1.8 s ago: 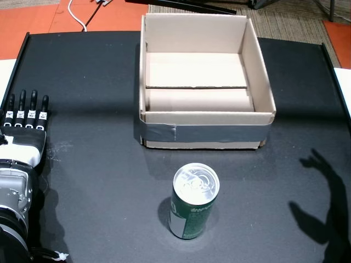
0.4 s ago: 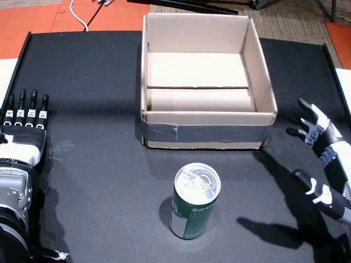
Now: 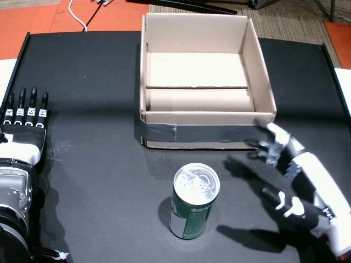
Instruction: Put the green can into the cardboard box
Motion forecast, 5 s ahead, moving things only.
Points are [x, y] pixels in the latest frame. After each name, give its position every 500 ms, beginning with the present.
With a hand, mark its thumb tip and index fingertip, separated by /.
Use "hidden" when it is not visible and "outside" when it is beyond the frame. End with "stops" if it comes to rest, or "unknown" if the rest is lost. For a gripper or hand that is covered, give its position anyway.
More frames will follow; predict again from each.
green can: [193, 201] [193, 201] [193, 201] [193, 201] [193, 201] [193, 201] [187, 196] [180, 182] [200, 155] [213, 122] [215, 69]
left robot hand: [0, 110]/[46, 94] [1, 108]/[46, 91] [2, 108]/[47, 91] [4, 108]/[49, 91] [5, 109]/[51, 92] [6, 109]/[53, 92] [9, 107]/[55, 90] [12, 106]/[57, 88] stops
right robot hand: [263, 190]/[256, 121] [236, 198]/[209, 130] [215, 189]/[183, 128] [206, 189]/[175, 128] [207, 200]/[175, 137] [200, 216]/[166, 154] [173, 213]/[143, 156] [146, 194]/[136, 159] [153, 142]/[157, 138] [160, 108]/[165, 102] [152, 62]/[161, 57]

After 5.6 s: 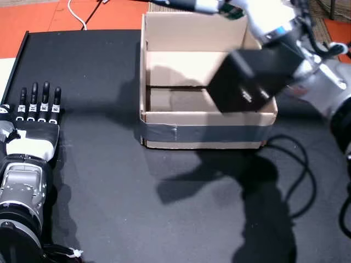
green can: [217, 0] hidden [211, 35] [213, 50] [209, 69] [200, 90] [191, 111] [187, 115] [185, 116] [184, 116] [188, 116]
cardboard box: [205, 84] [205, 84] [205, 84] [205, 84] [204, 84] [202, 85] [200, 86] [198, 86] [196, 86] [195, 86] [199, 86]
left robot hand: [14, 106]/[58, 88] [15, 107]/[59, 88] [17, 108]/[61, 89] [18, 108]/[62, 89] [19, 109]/[63, 89] [19, 109]/[63, 90] [19, 109]/[63, 90] [16, 109]/[61, 92] [13, 109]/[58, 95] [10, 110]/[55, 97] [7, 110]/[52, 96]
right robot hand: [140, 0]/[154, 0] [134, 0]/[154, 0] [141, 29]/[162, 21] [141, 43]/[165, 33] [140, 43]/[162, 30] [139, 35]/[156, 16] [137, 26]/[149, 3] [205, 50]/[216, 11] [291, 82]/[302, 26] [323, 139]/[341, 79] [310, 162]/[330, 114]

